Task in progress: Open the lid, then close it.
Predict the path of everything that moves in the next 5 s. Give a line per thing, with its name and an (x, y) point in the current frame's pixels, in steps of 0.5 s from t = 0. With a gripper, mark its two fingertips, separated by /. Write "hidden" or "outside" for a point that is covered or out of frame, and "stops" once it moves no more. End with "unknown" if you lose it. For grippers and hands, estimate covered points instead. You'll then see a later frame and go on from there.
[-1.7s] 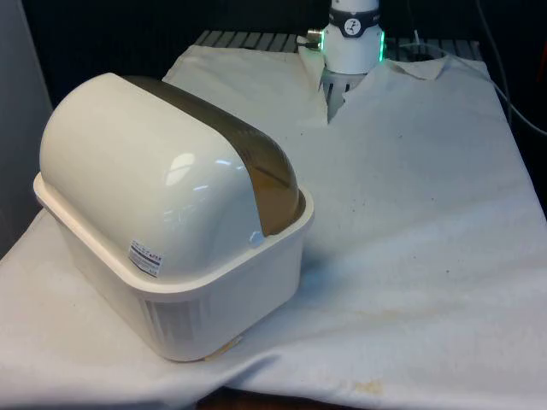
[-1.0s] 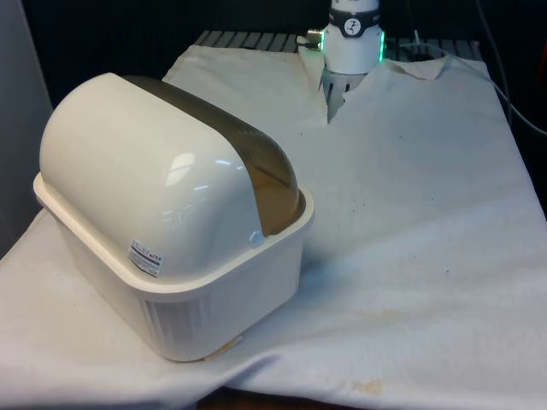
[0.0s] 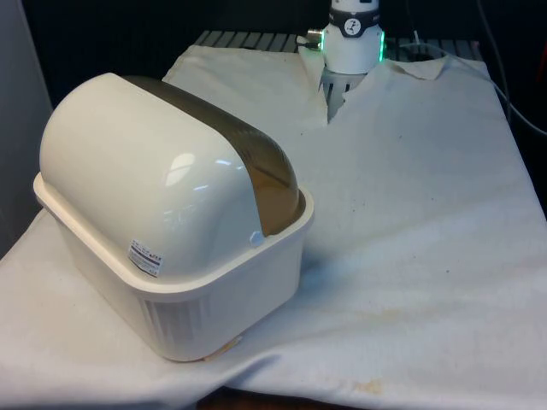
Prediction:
black robot gripper: outside outside (370, 42)/(376, 42) (370, 69)/(377, 69) (368, 96)/(376, 96) (363, 124)/(370, 124) (357, 139)/(364, 139) (352, 143)/(360, 143) (337, 139)/(344, 139) (325, 138)/(332, 138) (317, 139)/(324, 140)

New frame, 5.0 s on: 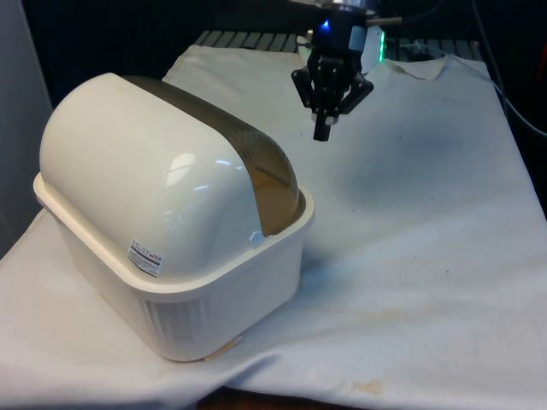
translucent brown lid: (232, 147) (232, 147) (232, 147) (232, 147) (232, 147) (232, 147) (232, 147) (232, 147) (229, 147) (224, 147) (221, 146)
black robot gripper: (317, 139)/(324, 140) (309, 145)/(316, 145) (301, 150)/(308, 151) (291, 151)/(297, 152) (281, 150)/(287, 151) (276, 149)/(283, 151) (270, 149)/(277, 151) (261, 148)/(268, 150) (250, 143)/(257, 145) (240, 138)/(247, 140) (229, 129)/(236, 132)

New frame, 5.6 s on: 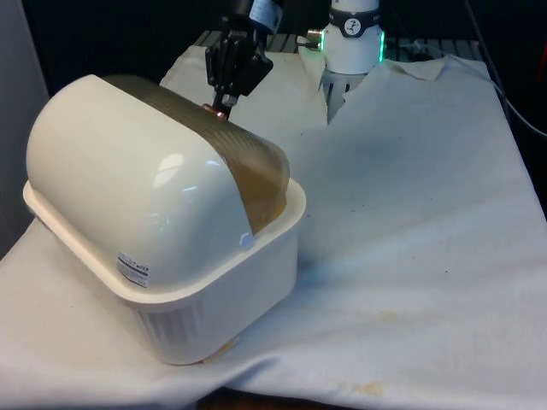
translucent brown lid: (219, 143) (220, 138) (220, 134) (218, 132) (216, 131) (213, 129) (210, 127) stops
black robot gripper: (215, 115)/(222, 118) (199, 97)/(207, 100) (184, 82)/(193, 85) (175, 74)/(184, 77) (167, 54)/(176, 58) (156, 39)/(166, 43) (151, 28)/(160, 32) (165, 32)/(175, 36) (179, 37)/(189, 40) (177, 52)/(188, 55) (162, 67)/(173, 70)

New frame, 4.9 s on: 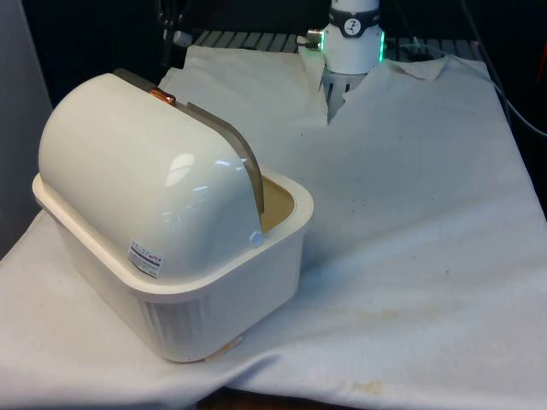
translucent brown lid: (206, 126) (206, 126) (206, 126) (206, 127) (208, 129) (214, 131) (222, 135) (229, 141) (235, 147) stops
black robot gripper: (166, 66)/(177, 68) (146, 74)/(157, 77) (144, 83)/(156, 86) (147, 90)/(159, 93) (149, 98)/(161, 100) (161, 99)/(173, 101) (186, 101)/(197, 103) (214, 110)/(224, 111) (244, 122)/(253, 121) (275, 123)/(283, 121) (302, 109)/(311, 107)

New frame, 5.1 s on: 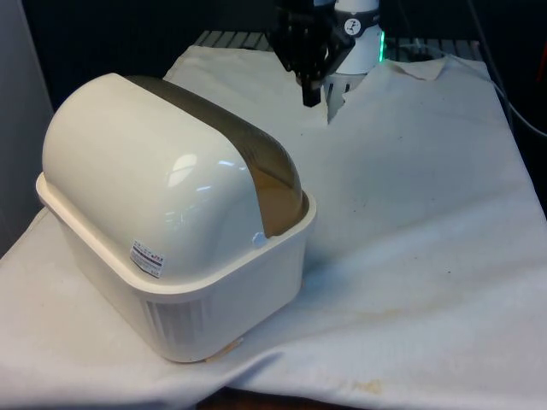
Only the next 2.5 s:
black robot gripper: (308, 106)/(316, 104) (329, 92)/(338, 91) (336, 88)/(345, 86) (342, 85)/(351, 84) (349, 86)/(357, 85) (355, 86)/(362, 85)

